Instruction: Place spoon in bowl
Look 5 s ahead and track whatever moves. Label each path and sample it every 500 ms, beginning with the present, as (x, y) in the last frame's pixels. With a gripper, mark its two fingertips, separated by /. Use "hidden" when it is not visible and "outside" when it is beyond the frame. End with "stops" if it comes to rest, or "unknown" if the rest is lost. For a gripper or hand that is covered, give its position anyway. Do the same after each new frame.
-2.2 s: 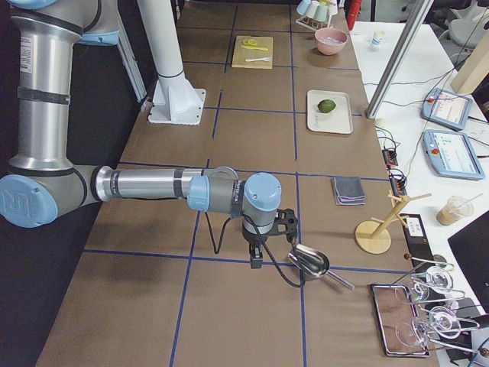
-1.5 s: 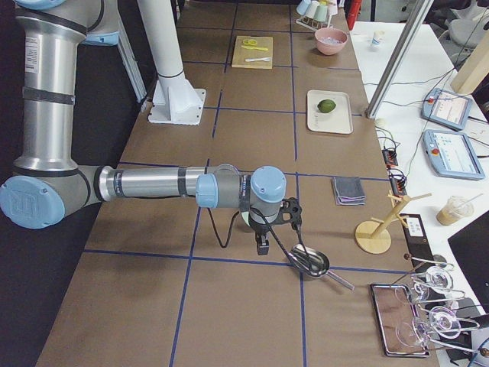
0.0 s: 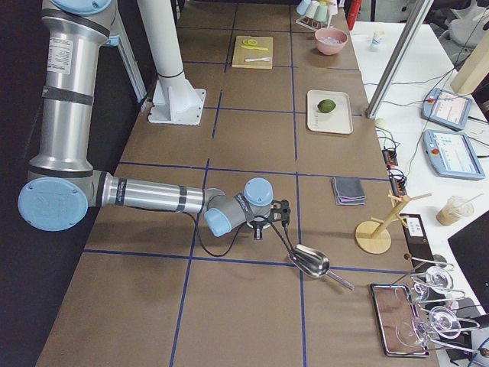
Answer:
light green bowl: (258, 216) (260, 212) (266, 196) (274, 161) (271, 139) (268, 116) (265, 102) stops
robot's right gripper: (258, 226)/(258, 233) (260, 226)/(260, 228) (264, 210)/(264, 211) (274, 164)/(274, 165) (269, 123)/(269, 123) (264, 110)/(263, 111) (263, 109)/(262, 110) (262, 107)/(261, 109) (275, 102)/(270, 113) (290, 127)/(288, 143) (291, 181)/(297, 202)

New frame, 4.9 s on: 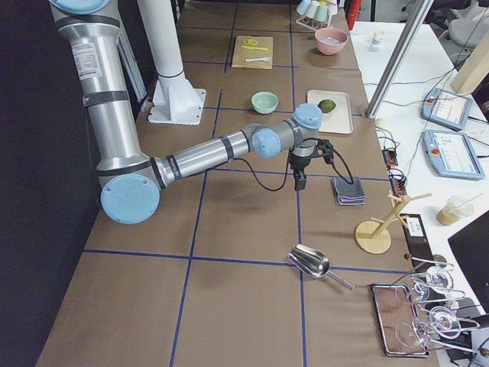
robot's left gripper: outside/(269, 0) outside outside/(279, 3) (280, 20)/(278, 26) (274, 31)/(273, 37) (264, 46)/(264, 54) (259, 52)/(259, 60) (259, 56)/(259, 62) (258, 60)/(258, 64) stops
robot's right gripper: (293, 170)/(297, 189) (268, 224)/(274, 250) (241, 242)/(243, 270) (241, 237)/(242, 265) stops

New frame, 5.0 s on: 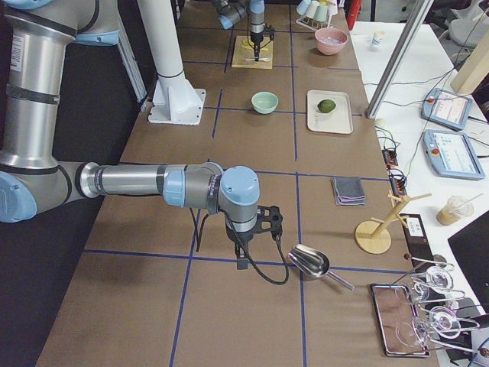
white plastic spoon: (258, 60) (261, 63) (262, 70) (259, 87) (259, 96) (260, 100) stops
robot's left gripper: (258, 61)/(257, 62) (259, 61)/(259, 62) (260, 71)/(259, 73) (256, 87)/(255, 89) (260, 100)/(259, 101) (262, 99)/(258, 103) (266, 91)/(260, 99) (268, 67)/(263, 76) (275, 42)/(270, 50) (280, 13)/(275, 20) outside/(273, 2)

